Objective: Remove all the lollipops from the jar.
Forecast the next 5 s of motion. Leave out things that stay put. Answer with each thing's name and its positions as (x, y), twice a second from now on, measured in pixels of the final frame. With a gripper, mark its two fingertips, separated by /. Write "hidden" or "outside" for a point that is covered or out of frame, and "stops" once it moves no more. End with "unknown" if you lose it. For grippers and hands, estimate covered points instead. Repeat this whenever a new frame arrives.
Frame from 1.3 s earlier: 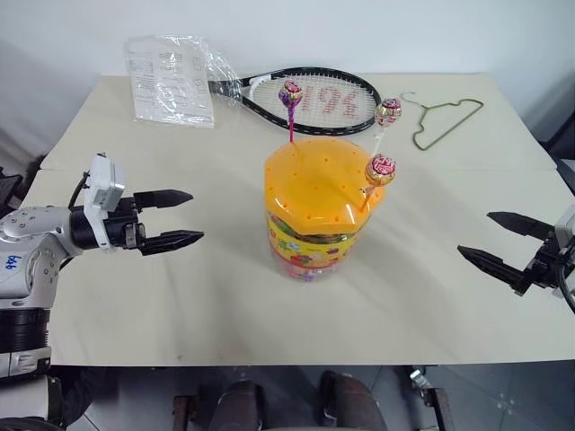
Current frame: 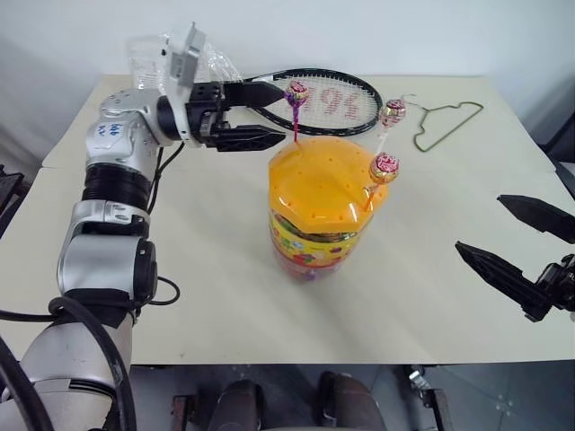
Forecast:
purple lollipop: (296, 106) (304, 90) (299, 65) (233, 107) (199, 202) (192, 223) stops
orange lollipop: (381, 176) (379, 181) (372, 184) (374, 185) (379, 187) (376, 185) (376, 184) (376, 184) (376, 184) (402, 135) (481, 138)
white-stick lollipop: (389, 120) (397, 127) (397, 131) (397, 131) (401, 133) (398, 131) (397, 131) (397, 131) (397, 131) hidden (399, 128)
left gripper: (285, 93)/(287, 136) (305, 80)/(309, 105) (312, 63)/(314, 68) (240, 104)/(243, 108) (204, 198)/(206, 203) (192, 215)/(196, 222) (172, 136)/(200, 160) (215, 99)/(217, 141) (207, 126)/(207, 171) (214, 130)/(210, 177) (221, 134)/(214, 182)
right gripper: (497, 198)/(455, 244) (510, 187)/(463, 232) (516, 174)/(467, 221) (479, 175)/(447, 230) (455, 189)/(436, 249) (452, 191)/(433, 249) (477, 178)/(452, 235) (391, 166)/(365, 228) (339, 173)/(329, 215) (358, 135)/(353, 152) (437, 141)/(434, 146)

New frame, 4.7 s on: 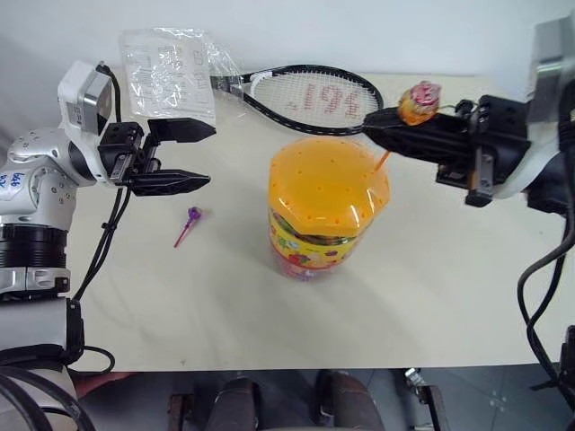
purple lollipop: (190, 224) (190, 224) (182, 226) (182, 226) (182, 226) (182, 226) (182, 226) (180, 227) (175, 228) stops
orange lollipop: (412, 115) (526, 153) (489, 241) (484, 254) (486, 254) (486, 254) (486, 254) (484, 253) (479, 250) stops
white-stick lollipop: hidden (399, 128) (385, 125) (387, 125) (387, 125) (388, 126) (399, 70) (463, 78) (450, 209) (431, 223) (420, 230)
left gripper: (217, 131)/(211, 180) (225, 136)/(217, 184) (223, 139)/(215, 189) (217, 123)/(210, 176) (219, 112)/(212, 165) (221, 114)/(214, 166) (217, 117)/(209, 170) (227, 121)/(221, 171) (234, 137)/(233, 178) (222, 139)/(222, 183) (172, 165)/(181, 208)
right gripper: (366, 120)/(362, 127) (485, 155)/(482, 159) (473, 241)/(469, 243) (475, 227)/(463, 238) (483, 144)/(449, 179) (381, 119)/(359, 151) (368, 82)/(365, 87) (438, 88)/(434, 92) (440, 210)/(436, 213) (456, 216)/(427, 231) (456, 204)/(440, 243)

